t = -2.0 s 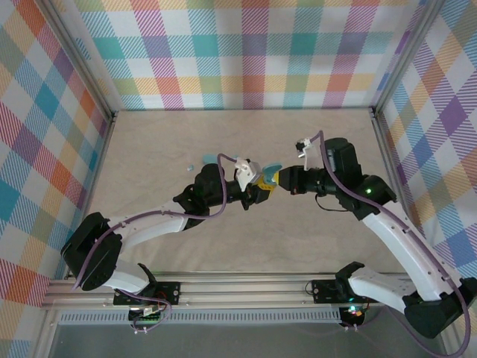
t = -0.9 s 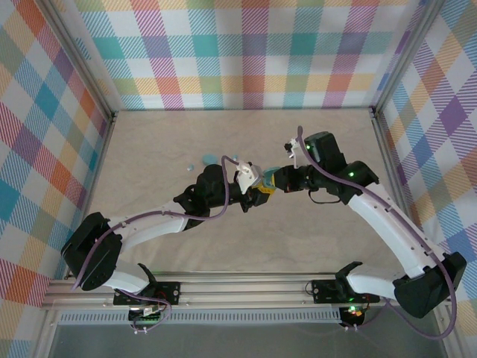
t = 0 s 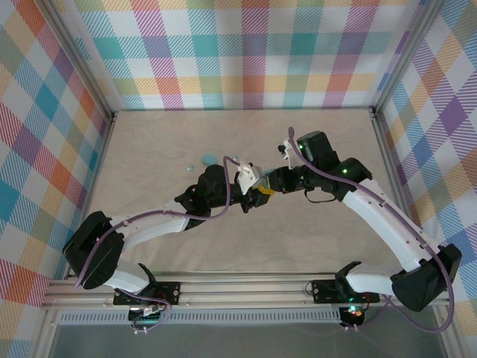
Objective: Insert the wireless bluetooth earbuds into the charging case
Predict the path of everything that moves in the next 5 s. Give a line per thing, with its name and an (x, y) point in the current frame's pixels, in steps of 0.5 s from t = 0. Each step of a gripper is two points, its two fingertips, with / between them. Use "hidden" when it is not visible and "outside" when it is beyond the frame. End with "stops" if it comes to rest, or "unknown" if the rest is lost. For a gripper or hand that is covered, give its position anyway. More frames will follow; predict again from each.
light blue charging case: (270, 178) (270, 178) (270, 179) (262, 185) (259, 186) (258, 184) (259, 184) (259, 185) (259, 186) (261, 183) (261, 181)
light blue earbud: hidden hidden (274, 183) (267, 189) (264, 189) (264, 187) (265, 186) hidden hidden hidden hidden
robot's left gripper: (270, 184)/(273, 191) (270, 184)/(273, 191) (267, 185)/(271, 192) (260, 190)/(264, 196) (256, 191)/(261, 197) (257, 189)/(261, 196) (257, 188)/(261, 194) (256, 188)/(261, 195) (256, 189)/(260, 196) (257, 187)/(262, 193) (257, 182)/(261, 188)
robot's right gripper: (269, 182)/(274, 181) (267, 179)/(274, 178) (272, 169)/(279, 168) (266, 163)/(273, 162) (256, 165)/(263, 165) (256, 167)/(262, 167) (256, 170)/(262, 170) (259, 169)/(265, 169) (257, 170)/(263, 170) (259, 176)/(267, 176) (264, 170)/(273, 175)

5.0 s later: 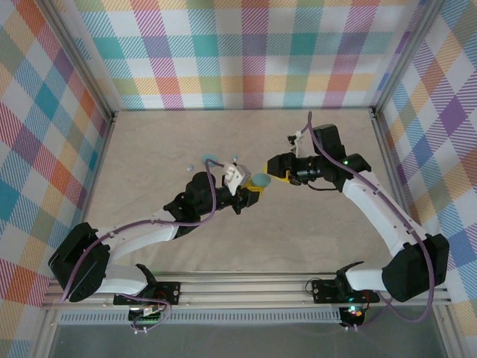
light blue charging case: (261, 181) (259, 175) (259, 173) (258, 171) (261, 169) (265, 165) (278, 163) (285, 162) stops
robot's left gripper: (257, 181)/(261, 188) (256, 178)/(260, 184) (257, 175)/(262, 181) (257, 173)/(262, 179) (254, 170)/(262, 179) (243, 168)/(258, 181) (224, 169)/(242, 181) (219, 171)/(238, 181) (216, 173)/(234, 182) (202, 175)/(224, 183) (162, 194)/(187, 187)
robot's right gripper: (264, 171)/(272, 175) (260, 168)/(265, 174) (258, 171)/(262, 176) (259, 169)/(261, 173) (257, 167)/(260, 171) (263, 160)/(266, 164) (281, 159)/(285, 163) (284, 153)/(287, 157) (285, 152)/(290, 158) (287, 151)/(297, 157) (228, 146)/(239, 146)

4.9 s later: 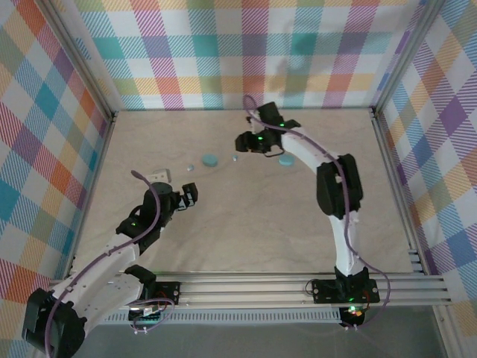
light blue charging case: (209, 160) (209, 160) hidden hidden hidden hidden hidden (238, 201) stops
robot's left gripper: (164, 191)/(190, 185) (166, 199)/(189, 190) (168, 202)/(190, 192) (166, 204)/(188, 194) (173, 202)/(194, 195) (193, 200)/(210, 198) (193, 194)/(211, 194) (194, 190)/(212, 194) (191, 189)/(210, 194) (189, 187)/(209, 198) (190, 185)/(210, 195)
robot's right gripper: (238, 147)/(249, 148) (204, 150)/(216, 148) (195, 169)/(208, 161) (201, 170)/(208, 165) (217, 184)/(223, 179) (236, 208)/(241, 201) (238, 211)/(247, 200) (240, 210)/(247, 201) (241, 208)/(245, 202) (244, 211)/(247, 205) (245, 209)/(248, 203)

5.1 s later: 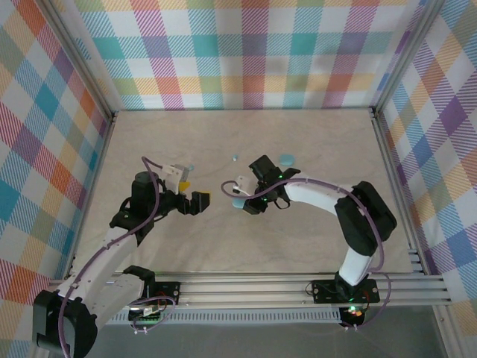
robot's left gripper: (191, 184)/(210, 194) (213, 191)/(228, 211) (223, 196)/(234, 219) (231, 198)/(239, 220) (239, 195)/(243, 219) (242, 200)/(244, 219) (242, 202)/(244, 217) (243, 202)/(244, 217) (243, 204)/(244, 215) (242, 204)/(243, 213) (235, 201)/(237, 209)
robot's right gripper: (246, 208)/(248, 201) (246, 208)/(248, 201) (249, 209)/(252, 202) (252, 211)/(254, 203) (252, 213)/(252, 204) (251, 213)/(251, 205) (252, 215)/(252, 206) (251, 215)/(251, 207) (251, 214)/(251, 206) (250, 213)/(251, 199) (248, 205)/(254, 185)

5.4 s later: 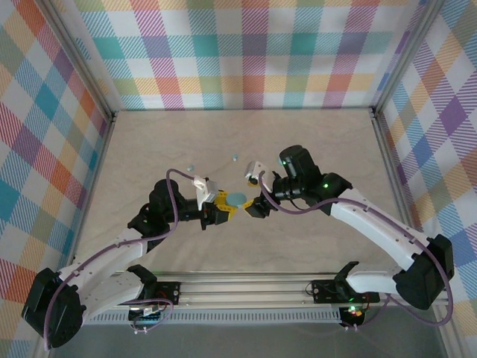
light blue charging case: (236, 199) (233, 196) (233, 197) (232, 198) (232, 197) (232, 197) (231, 195) (230, 195) stops
robot's right gripper: (243, 206)/(249, 186) (241, 200)/(248, 182) (240, 184)/(250, 166) (240, 180)/(251, 164) (244, 202)/(251, 181) (237, 202)/(242, 182) (235, 200)/(240, 180) (236, 201)/(241, 182) (237, 196)/(243, 177) (237, 190)/(243, 172) (236, 184)/(244, 167)

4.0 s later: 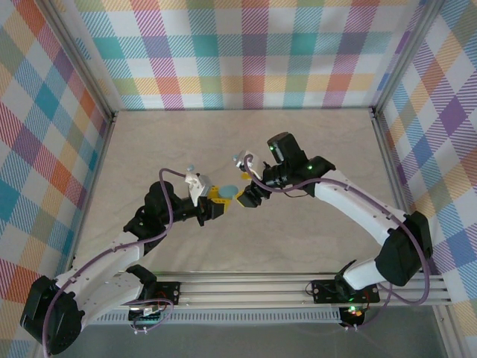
light blue charging case: (228, 192) (228, 192) (227, 192) (226, 191) (223, 189) (221, 192) stops
robot's left gripper: (226, 195)/(230, 201) (227, 198)/(230, 204) (228, 200)/(231, 207) (225, 197)/(229, 203) (223, 195)/(227, 201) (220, 197)/(224, 203) stops
robot's right gripper: (237, 196)/(243, 177) (237, 189)/(244, 171) (236, 184)/(244, 167) (236, 183)/(244, 167) (240, 166)/(252, 155) (238, 150)/(250, 149) (232, 152)/(241, 151) (231, 158)/(239, 157) (232, 157)/(237, 157) (239, 167)/(242, 167) (256, 175)/(259, 174)

